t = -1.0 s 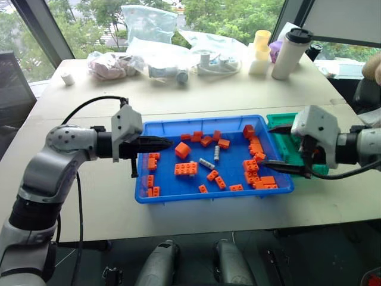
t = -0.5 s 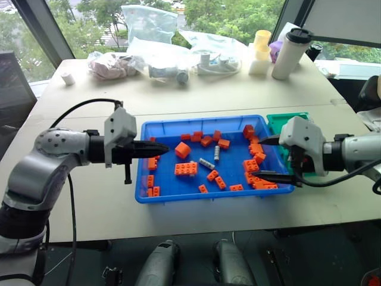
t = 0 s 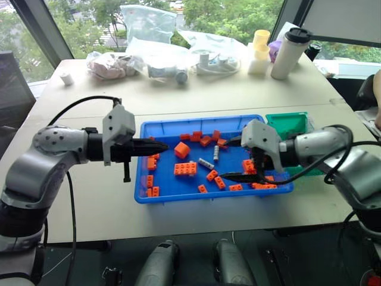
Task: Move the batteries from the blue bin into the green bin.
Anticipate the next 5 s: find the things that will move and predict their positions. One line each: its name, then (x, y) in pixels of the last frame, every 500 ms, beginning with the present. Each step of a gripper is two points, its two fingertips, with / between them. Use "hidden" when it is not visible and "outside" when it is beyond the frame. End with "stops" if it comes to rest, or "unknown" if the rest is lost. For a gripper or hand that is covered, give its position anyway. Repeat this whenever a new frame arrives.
gray cylindrical battery: (192, 169) (192, 169) (188, 170) (176, 164) (214, 136) (263, 147) (291, 156) hidden hidden (289, 157) hidden
gray cylindrical battery: (206, 163) hidden hidden (204, 163) (204, 163) (204, 163) (204, 163) (204, 163) (216, 160) (279, 143) hidden
large orange eight-stud brick: (185, 169) (185, 169) (179, 172) (164, 169) stops
left gripper: (168, 146)/(167, 148) (168, 145)/(166, 148) (167, 144)/(165, 146) (168, 143)/(166, 145) (168, 144)/(167, 146) (173, 142)/(171, 144) (176, 141)/(174, 144) (176, 141)/(174, 144) (175, 144)/(173, 146) (179, 143)/(177, 145) (178, 143)/(177, 146)
right gripper: (219, 175)/(223, 144) (184, 186)/(187, 158) (182, 179)/(184, 164) (168, 173)/(170, 157) (206, 143)/(208, 125) (257, 137)/(270, 118) (253, 137)/(268, 114) (206, 167)/(214, 145) (212, 162)/(216, 156) (276, 144)/(281, 139) (267, 146)/(279, 135)

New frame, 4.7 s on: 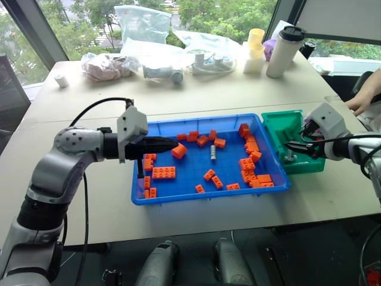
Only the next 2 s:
gray cylindrical battery: (214, 153) (213, 153) (213, 153) (212, 153) (271, 139)
right gripper: (283, 144)/(299, 132) (256, 148)/(267, 138) (228, 151)/(234, 144) (205, 154)/(208, 148) (266, 141)/(269, 135)

